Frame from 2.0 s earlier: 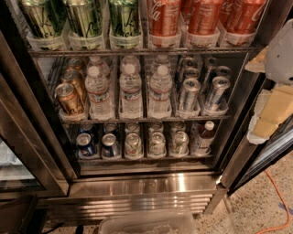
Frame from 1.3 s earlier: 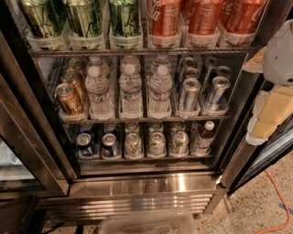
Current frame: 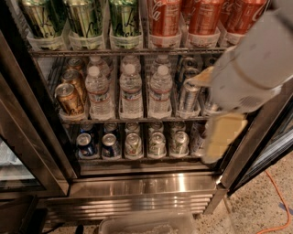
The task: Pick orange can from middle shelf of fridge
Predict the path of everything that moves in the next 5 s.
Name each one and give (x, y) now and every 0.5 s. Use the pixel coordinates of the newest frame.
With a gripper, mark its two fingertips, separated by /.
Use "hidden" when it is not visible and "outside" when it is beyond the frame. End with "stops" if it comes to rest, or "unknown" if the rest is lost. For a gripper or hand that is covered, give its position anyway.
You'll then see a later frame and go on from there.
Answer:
robot gripper: (189, 81)/(206, 161) (150, 90)/(164, 166) (136, 91)/(147, 167) (129, 93)/(136, 168) (117, 92)/(120, 167) (108, 93)/(107, 168) (102, 96)/(99, 171) (86, 105)/(80, 174) (71, 108)/(63, 174) (73, 105)/(55, 170) (73, 102)/(51, 168)

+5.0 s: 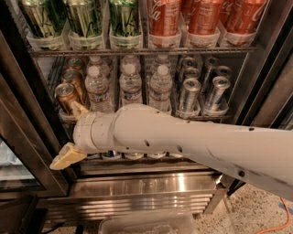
robot gripper: (73, 102)/(51, 168) (67, 106)/(40, 173) (61, 110)/(31, 177) (70, 106)/(31, 168) (81, 105)/(35, 159) (88, 103)/(38, 151) (90, 103)/(39, 149) (92, 102)/(41, 145) (93, 101)/(42, 141) (88, 101)/(45, 132) (83, 100)/(48, 121)

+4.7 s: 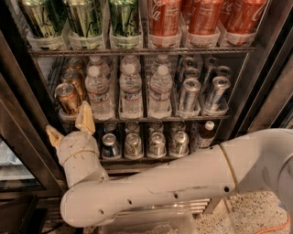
robot gripper: (85, 102)/(47, 127) (82, 99)/(48, 118) (81, 98)/(50, 114) (81, 98)/(53, 111) (82, 98)/(56, 109) (81, 97)/(54, 108) (81, 95)/(53, 104) (81, 92)/(54, 101) stops

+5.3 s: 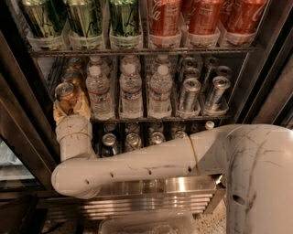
orange can: (70, 98) (69, 98) (68, 100) (63, 96) (66, 95) (71, 97) (76, 103) (79, 106) (81, 109) (86, 119) (94, 132)
orange can: (75, 84) (75, 84) (75, 84) (75, 84) (75, 82) (73, 85) (69, 99) stops
orange can: (78, 71) (78, 71) (78, 71) (78, 71) (78, 69) (77, 72) (74, 83) stops
robot gripper: (82, 91)/(56, 101) (82, 92)/(56, 101) (81, 92)/(55, 103) (76, 87)/(50, 100) (79, 88)/(52, 101) (84, 90)/(57, 105) (91, 95)/(62, 111) (92, 97)/(64, 114) (94, 100)/(66, 117) (100, 110)/(70, 129) (107, 122)/(76, 140)

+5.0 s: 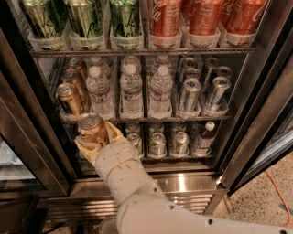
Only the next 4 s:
orange can: (94, 132) (104, 126) (105, 128) (106, 126) (111, 117) (116, 111) (114, 116) (118, 119) (123, 135)
robot gripper: (107, 122)/(76, 140) (117, 117)/(85, 137) (117, 119)/(86, 140) (118, 117)/(87, 137) (123, 106)/(94, 123) (125, 100)/(101, 116) (123, 103)/(99, 121) (125, 107)/(102, 124) (131, 121)/(107, 139)

